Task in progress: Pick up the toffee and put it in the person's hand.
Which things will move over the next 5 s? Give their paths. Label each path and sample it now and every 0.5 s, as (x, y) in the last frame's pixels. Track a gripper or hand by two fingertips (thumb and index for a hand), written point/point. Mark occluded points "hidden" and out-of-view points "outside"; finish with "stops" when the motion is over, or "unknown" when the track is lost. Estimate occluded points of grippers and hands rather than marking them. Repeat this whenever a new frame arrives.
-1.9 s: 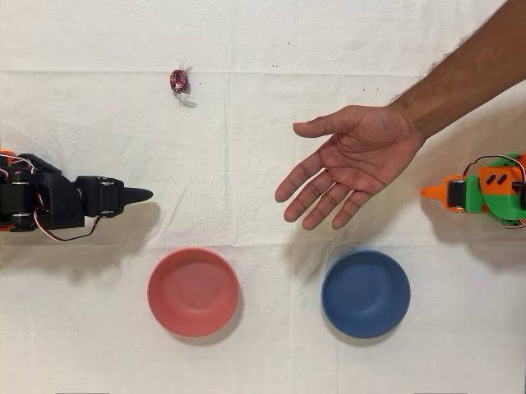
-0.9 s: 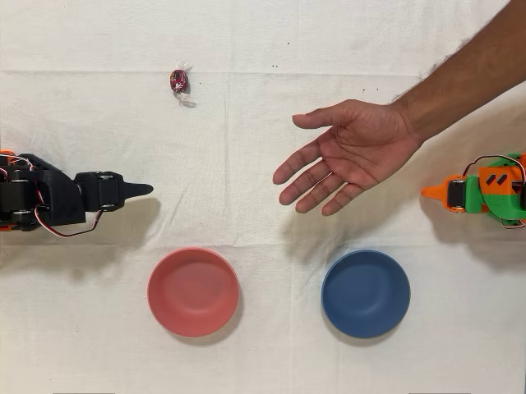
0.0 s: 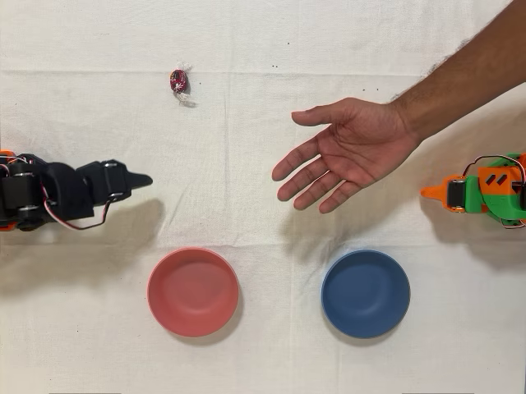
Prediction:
person's hand: (293, 116)/(274, 177) (294, 116)/(275, 179) (296, 117)/(276, 180) (289, 108)/(269, 177) (288, 112)/(268, 180) (279, 112)/(261, 178) (275, 112)/(258, 179) (269, 114)/(252, 179) (267, 119)/(252, 183) stops
gripper: (149, 181)/(149, 181) (143, 156)/(143, 156) (156, 135)/(156, 135) (164, 113)/(165, 112) (172, 92)/(188, 80) (175, 93)/(193, 78) (178, 94)/(197, 78) (179, 87)/(197, 70) (173, 78)/(191, 62) (172, 84)/(191, 68) (177, 81)/(194, 64)

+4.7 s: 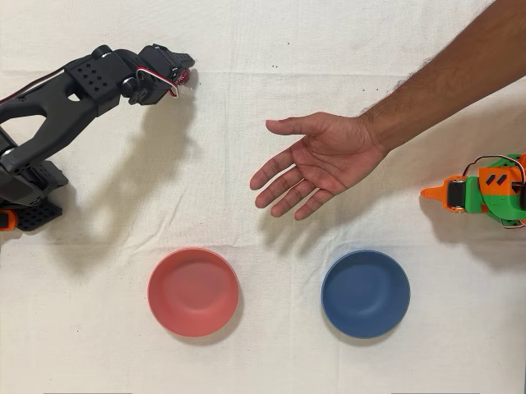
red wrapped toffee: (182, 76) (183, 75) (184, 74) (185, 74) (186, 73) (188, 61) (198, 65) (219, 79) (243, 92) (270, 117) (287, 139)
person's hand: (266, 124)/(251, 186) (265, 121)/(250, 183) (264, 118)/(249, 180) (263, 115)/(247, 177) (262, 113)/(247, 176) (264, 112)/(248, 180) (266, 111)/(249, 184) (264, 108)/(247, 184) (260, 103)/(243, 182) (258, 101)/(239, 179) (257, 100)/(238, 178)
gripper: (174, 82)/(192, 65) (177, 80)/(193, 64) (183, 83)/(197, 68) (184, 82)/(194, 71) (185, 81)/(194, 71) (187, 70)/(195, 60) (196, 69)/(205, 59) (229, 84)/(237, 75) (249, 101)/(257, 92) (275, 124)/(282, 116) (291, 150)/(298, 142)

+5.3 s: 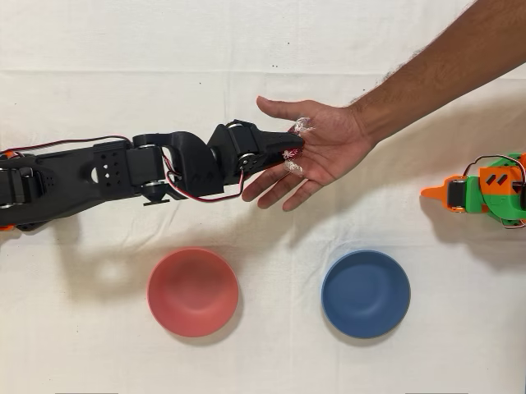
red wrapped toffee: (293, 146) (299, 150) (304, 153) hidden hidden hidden hidden hidden hidden hidden hidden
person's hand: (257, 100)/(238, 178) (262, 115)/(255, 175) (267, 129)/(272, 172) (342, 102)/(349, 135) outside outside outside outside outside outside outside
gripper: (296, 152)/(304, 144) (298, 153)/(305, 145) (298, 157)/(315, 145) (294, 173)/(314, 163) (272, 196)/(289, 192) (218, 228)/(222, 229) (171, 226)/(171, 227) (157, 218)/(157, 218) (157, 211)/(157, 211) (155, 201)/(155, 201) (149, 198)/(149, 198)

